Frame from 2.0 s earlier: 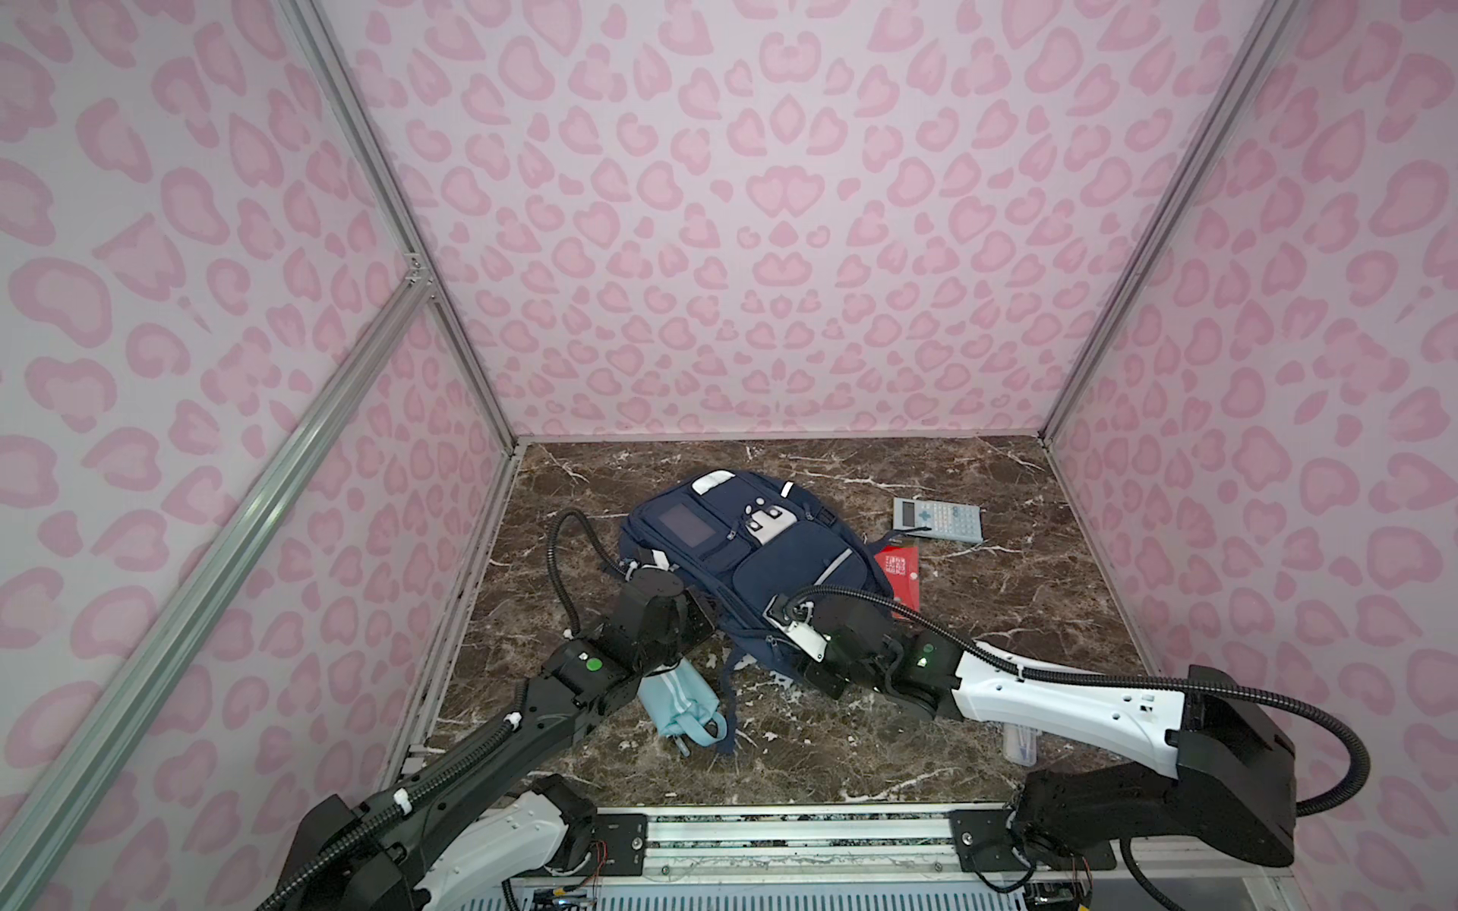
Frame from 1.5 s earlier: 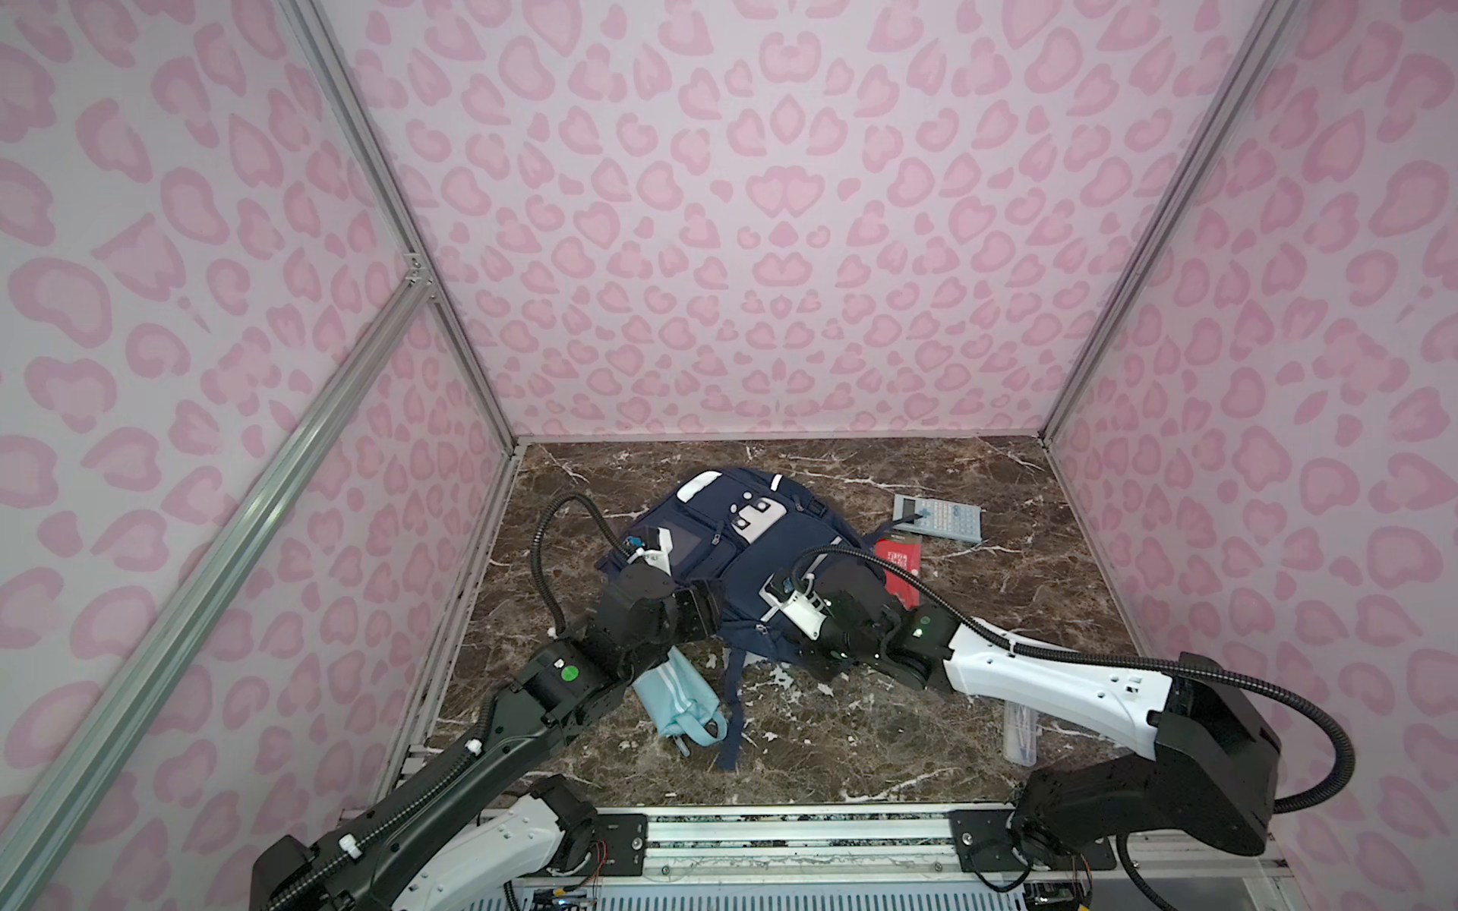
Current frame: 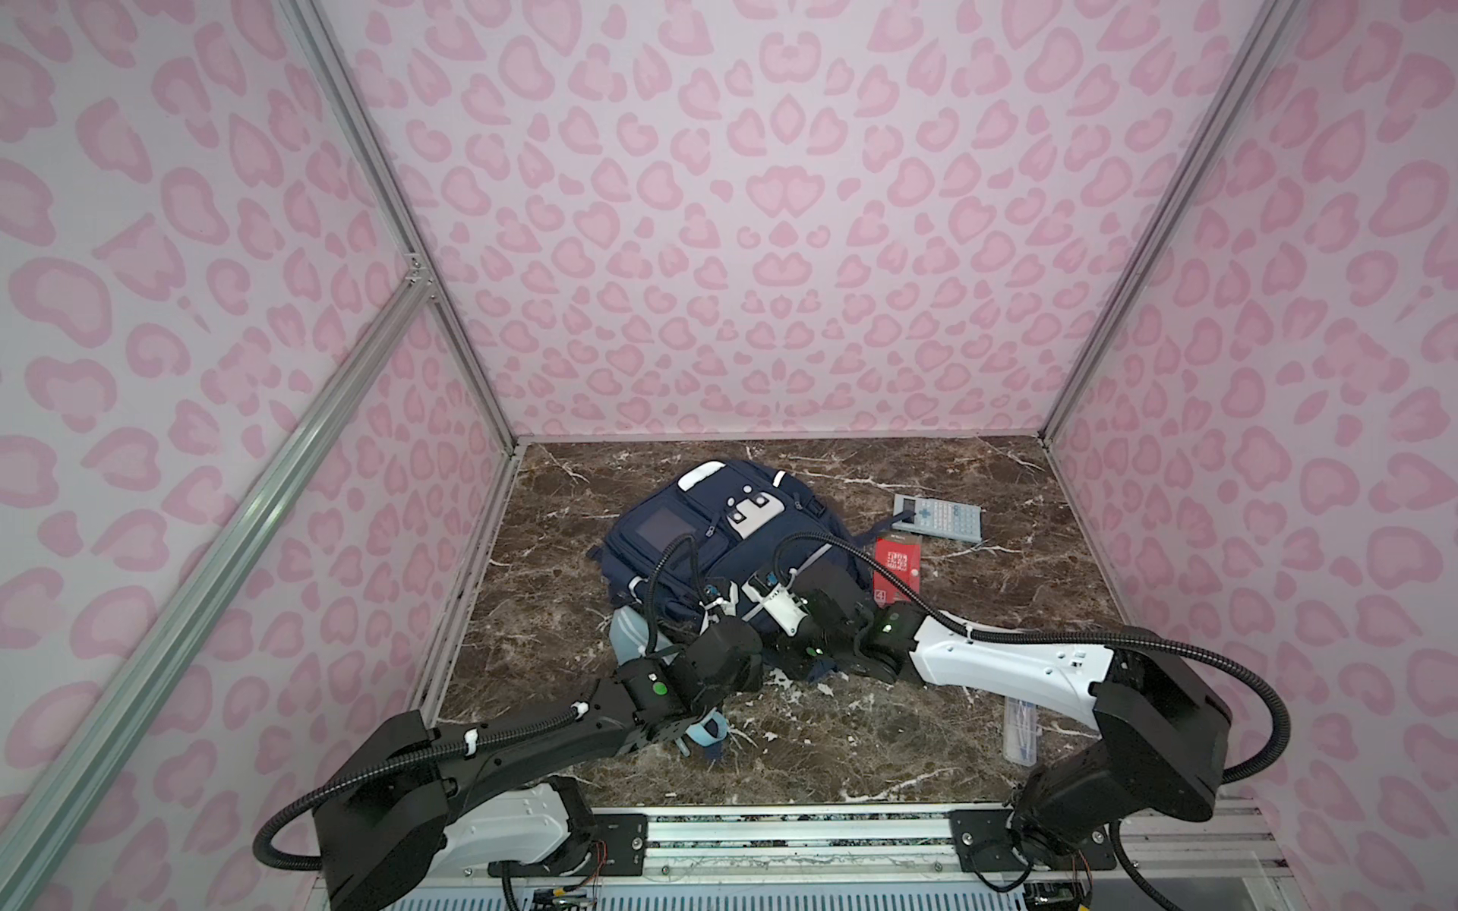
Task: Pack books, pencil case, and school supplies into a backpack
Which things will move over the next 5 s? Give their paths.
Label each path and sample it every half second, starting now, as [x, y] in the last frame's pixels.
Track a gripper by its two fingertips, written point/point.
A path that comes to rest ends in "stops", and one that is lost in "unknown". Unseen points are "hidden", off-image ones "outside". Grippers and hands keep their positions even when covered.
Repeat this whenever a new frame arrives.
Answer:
left gripper: [770, 651]/[770, 665] [759, 652]/[760, 666] [747, 653]/[751, 667] [741, 652]/[747, 666] [745, 650]/[752, 663] [743, 640]/[747, 656] [715, 647]/[722, 663] [763, 642]/[765, 660] [750, 646]/[753, 663] [737, 650]/[741, 666] [728, 650]/[732, 665]
right gripper: [784, 638]/[777, 654] [785, 639]/[778, 655] [786, 640]/[779, 656] [787, 640]/[780, 656] [790, 642]/[783, 658] [795, 640]/[788, 656] [797, 647]/[791, 663] [784, 651]/[777, 667] [771, 671]/[764, 687] [759, 691]/[752, 707] [732, 688]/[725, 704]

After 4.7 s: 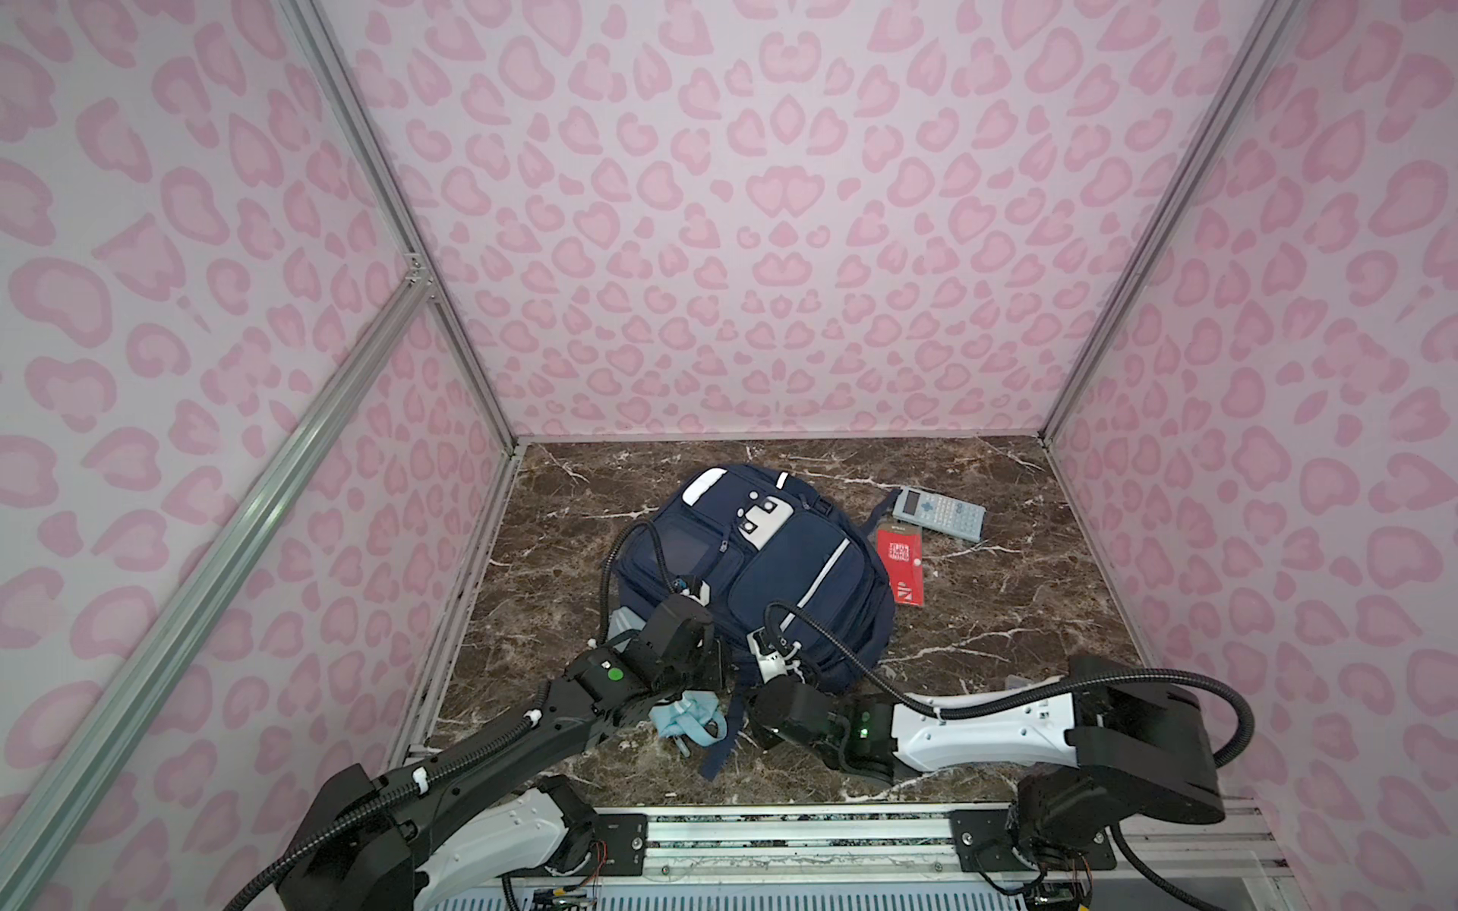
left gripper: [731, 651]/[736, 667] [727, 648]/[732, 665] [729, 647]/[734, 664] [725, 649]/[731, 665] [728, 649]/[734, 664] [745, 641]/[752, 655] [756, 625]/[763, 639] [750, 625]/[756, 640] [724, 626]/[731, 642] [735, 624]/[742, 640] [740, 624]/[747, 640]
right gripper: [754, 699]/[747, 715] [735, 683]/[728, 699] [748, 672]/[741, 688] [746, 666]/[739, 682] [763, 671]/[756, 687] [772, 677]/[765, 693] [772, 671]/[765, 687] [779, 664]/[771, 680] [813, 667]/[802, 683] [772, 673]/[763, 689] [768, 658]/[761, 674]

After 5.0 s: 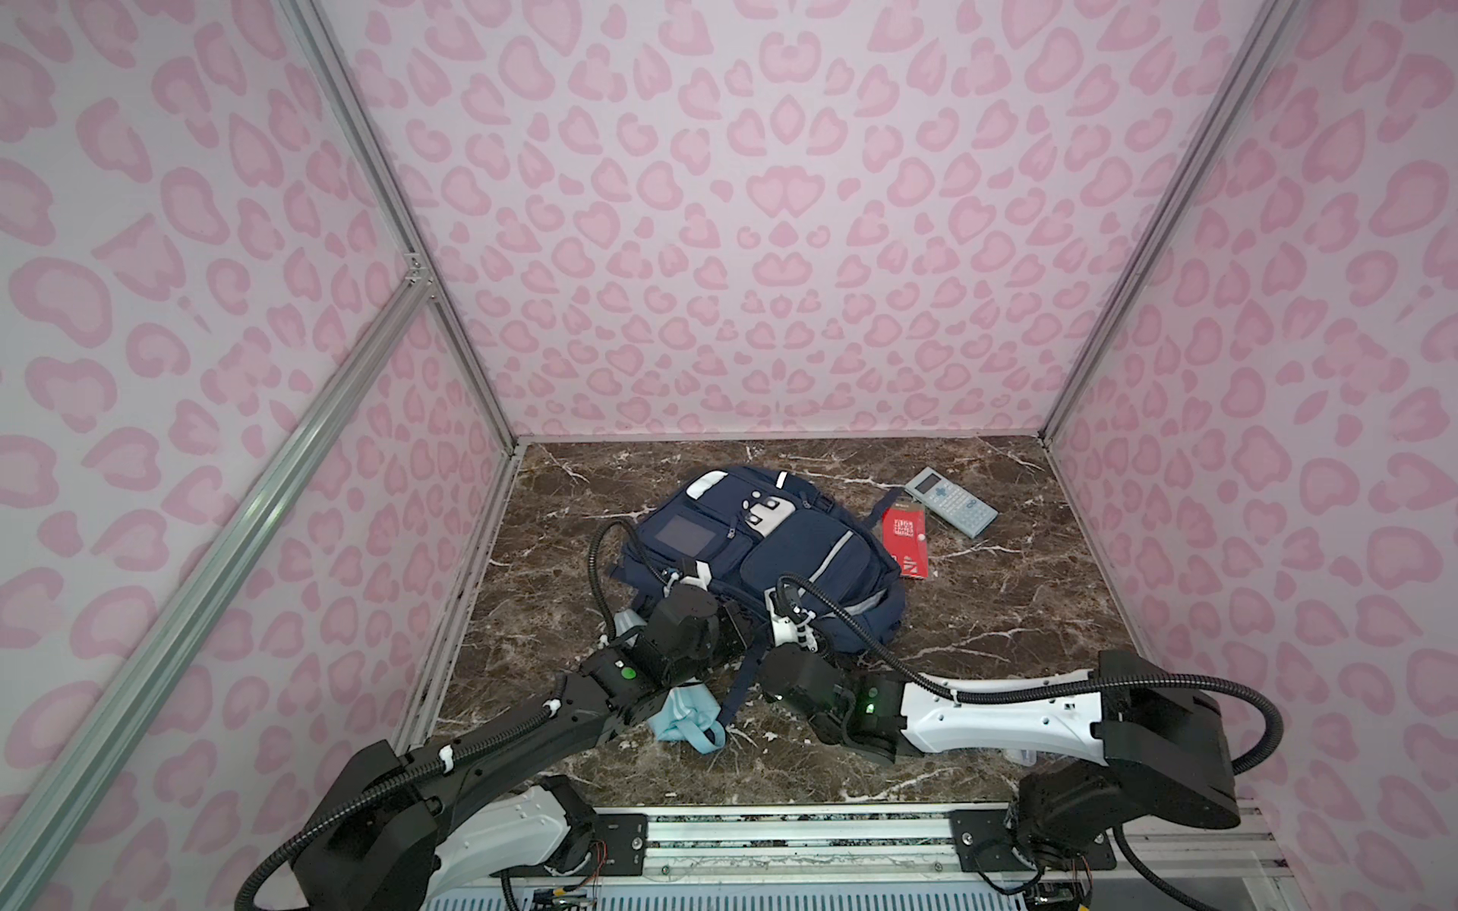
navy blue backpack: [763, 565] [761, 565] [751, 565] [744, 556] [736, 543] [733, 538] [737, 546] [741, 537] stops
left gripper: [740, 624]/[747, 640] [736, 622]/[743, 638] [704, 605]/[712, 621] [689, 600]/[697, 616] [684, 605]/[692, 619] [682, 604]/[689, 618] [683, 594]/[692, 609] [673, 568]/[679, 584] [655, 570]/[662, 585] [673, 584]/[679, 598] [679, 589]/[685, 603]
right gripper: [768, 658]/[761, 674] [820, 663]/[809, 679] [832, 661]/[820, 677] [787, 654]/[777, 670] [729, 645]/[721, 661] [726, 633]/[720, 649] [805, 615]/[798, 631] [777, 616]/[771, 632] [707, 608]/[700, 624] [699, 622]/[692, 638] [705, 623]/[698, 639]

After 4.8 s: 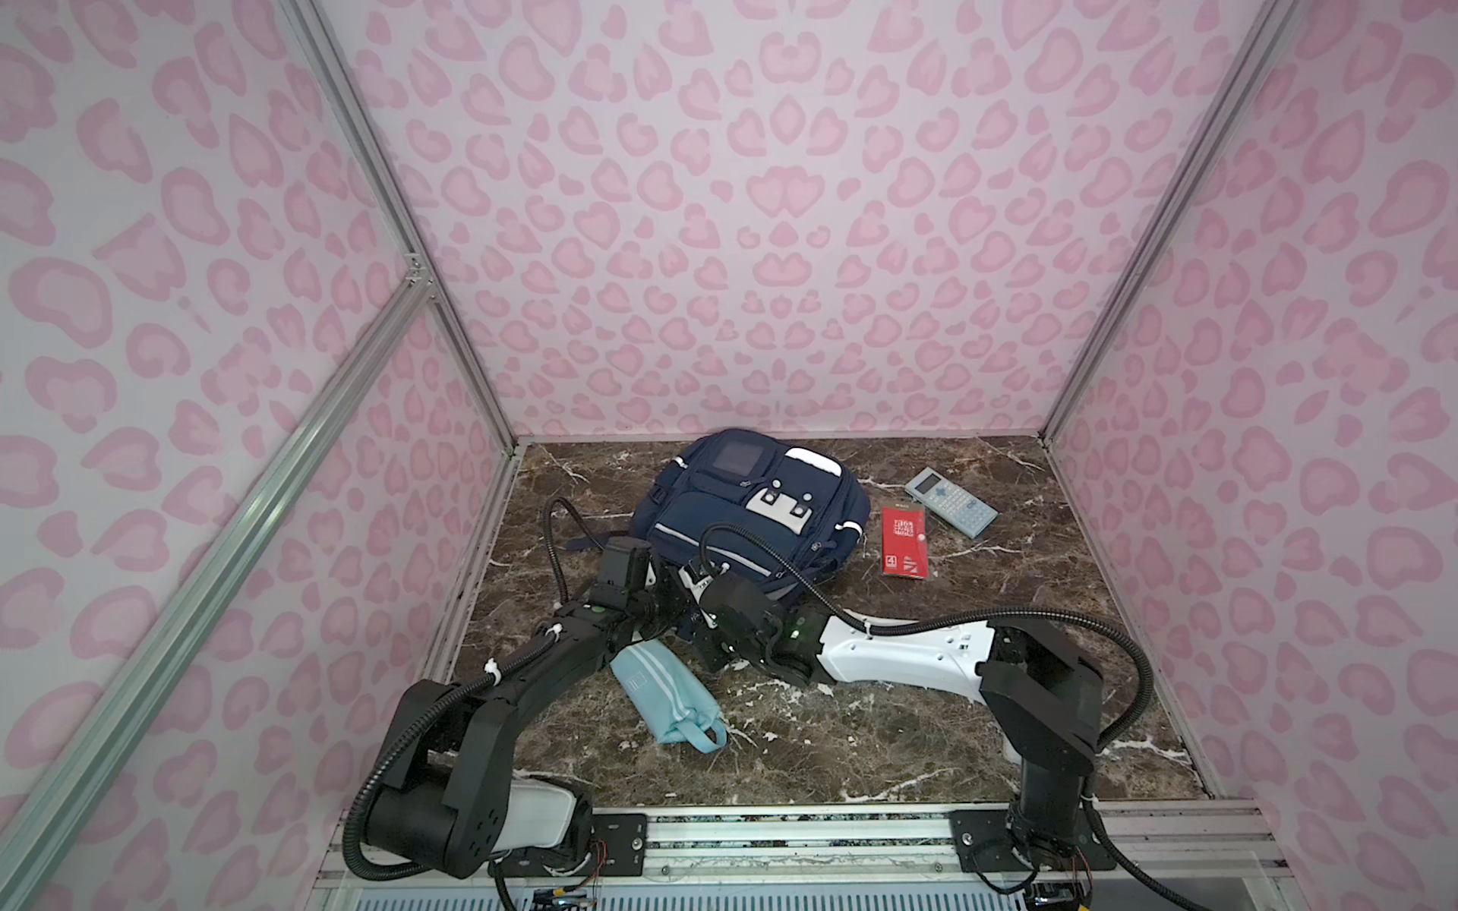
left gripper: [681, 590]/[686, 604] [677, 588]/[684, 601] [680, 590]/[687, 606] [688, 590]/[695, 604] [685, 593]/[692, 608] [684, 593]/[691, 609] [685, 589]/[692, 605] [683, 583]/[689, 599] [668, 573]/[673, 589] [649, 567]/[654, 583] [641, 559]/[650, 575]
right gripper: [695, 622]/[688, 638] [720, 624]/[713, 640] [758, 619]/[751, 635] [704, 619]/[697, 635] [748, 621]/[741, 637] [772, 621]/[765, 637] [766, 620]/[759, 636] [769, 615]/[762, 631] [809, 593]/[802, 609] [806, 593]/[799, 609] [732, 612]/[725, 628]

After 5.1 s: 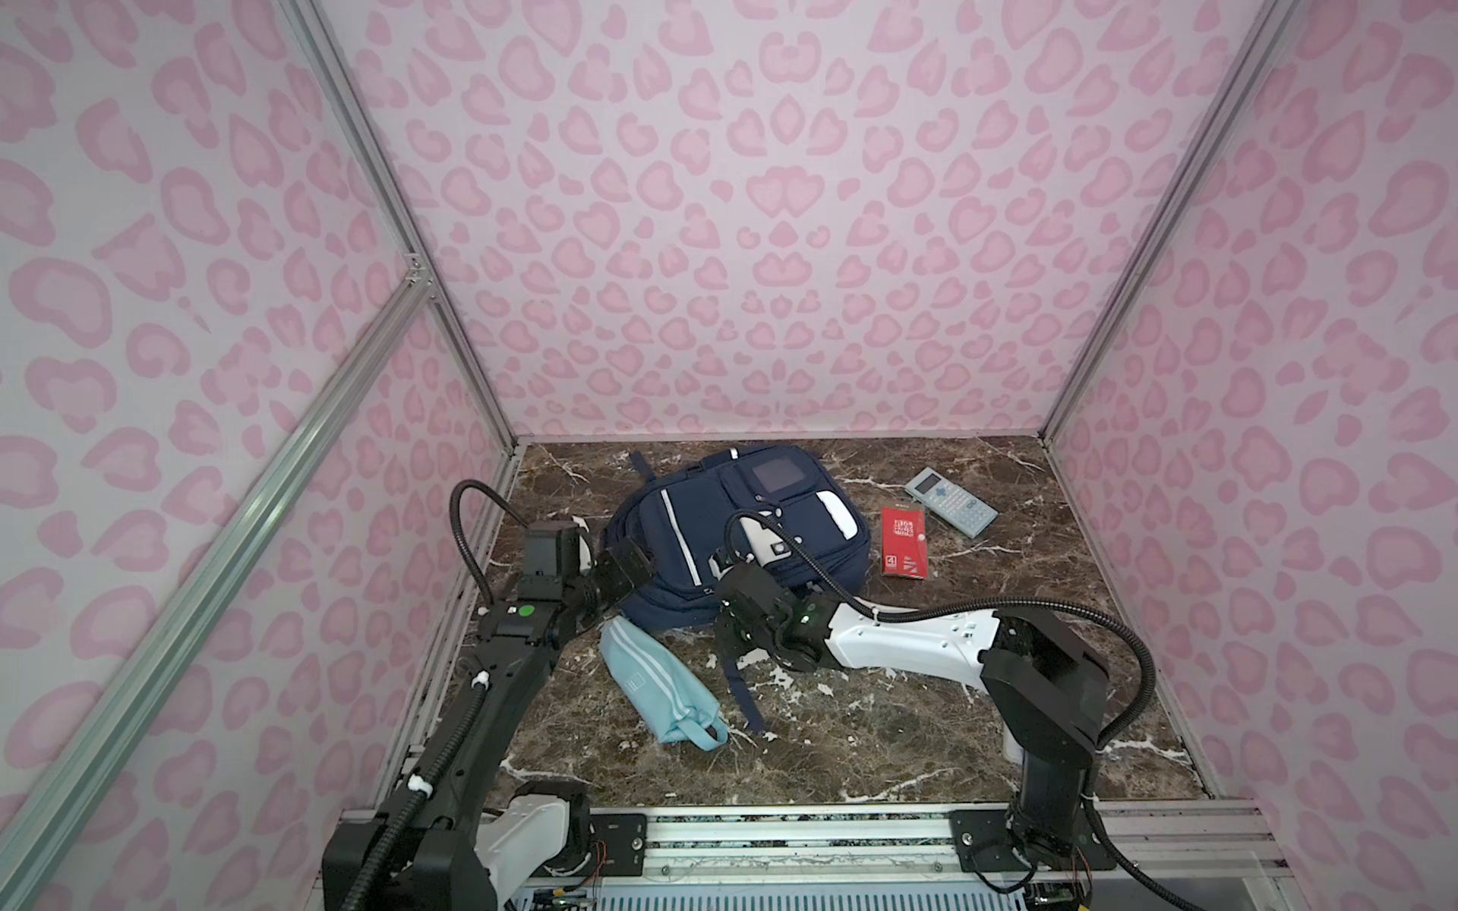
navy blue backpack: [736, 537] [738, 537] [750, 533] [750, 535] [752, 535] [755, 538] [755, 539] [750, 542] [794, 574] stops
red booklet: [904, 542] [904, 542] [904, 542] [904, 542] [904, 542] [904, 542] [904, 542] [904, 542] [930, 555] stops
left gripper: [640, 558]/[649, 574] [667, 578]/[674, 592] [667, 579]/[674, 595] [670, 581]/[676, 597] [687, 583]/[692, 599] [691, 592]/[696, 607] [689, 591]/[693, 606] [698, 571]/[704, 587] [710, 571]/[715, 587] [711, 572]/[715, 588] [726, 582]/[730, 599]
right gripper: [722, 615]/[715, 631] [719, 623]/[712, 638] [772, 613]/[766, 629] [792, 612]/[785, 628] [823, 591]/[816, 607] [784, 590]/[778, 606] [760, 592]/[755, 608] [758, 580]/[752, 596] [767, 600]/[760, 616] [778, 620]/[772, 636] [785, 612]/[778, 628]

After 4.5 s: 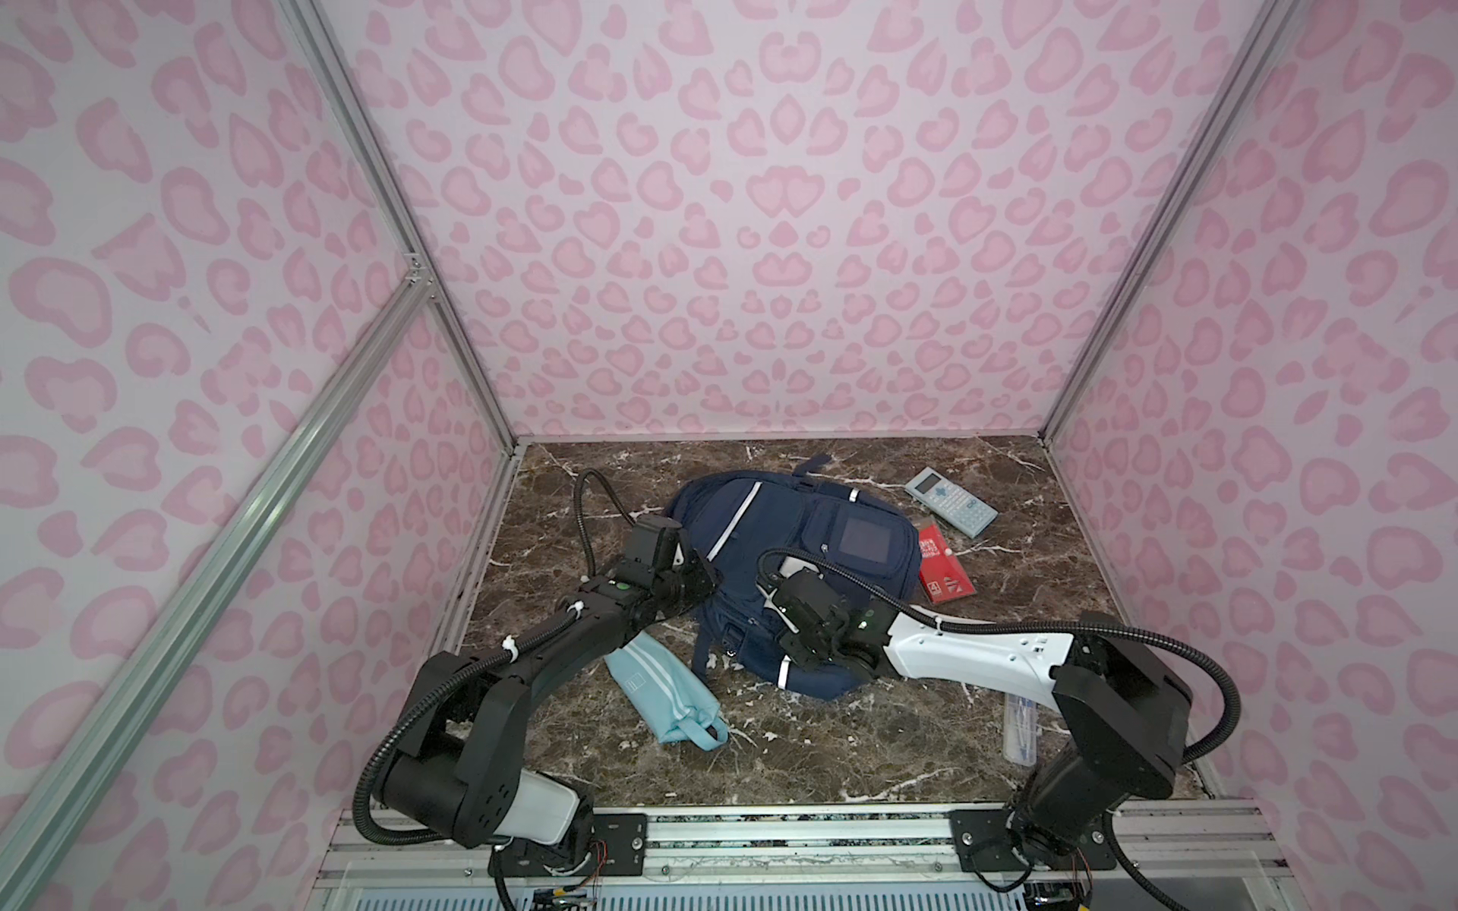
red booklet: [941, 563] [937, 560] [933, 558] [932, 558] [930, 557] [921, 548] [904, 526] [899, 523] [885, 519] hidden hidden
left gripper: [711, 572]/[715, 588] [727, 583]/[731, 600] [744, 594]/[746, 612] [767, 599]/[771, 615] [754, 588]/[759, 604] [698, 575]/[703, 594] [729, 599]/[731, 617] [719, 599]/[721, 617] [715, 601]/[718, 619] [737, 597]/[739, 615] [746, 601]/[748, 619]
right gripper: [779, 622]/[772, 638] [785, 611]/[779, 627] [791, 601]/[785, 617] [795, 599]/[788, 615] [801, 602]/[794, 618] [807, 609]/[801, 624] [774, 628]/[767, 644] [777, 624]/[770, 639] [814, 610]/[807, 626] [817, 633]/[810, 649] [805, 635]/[799, 651]

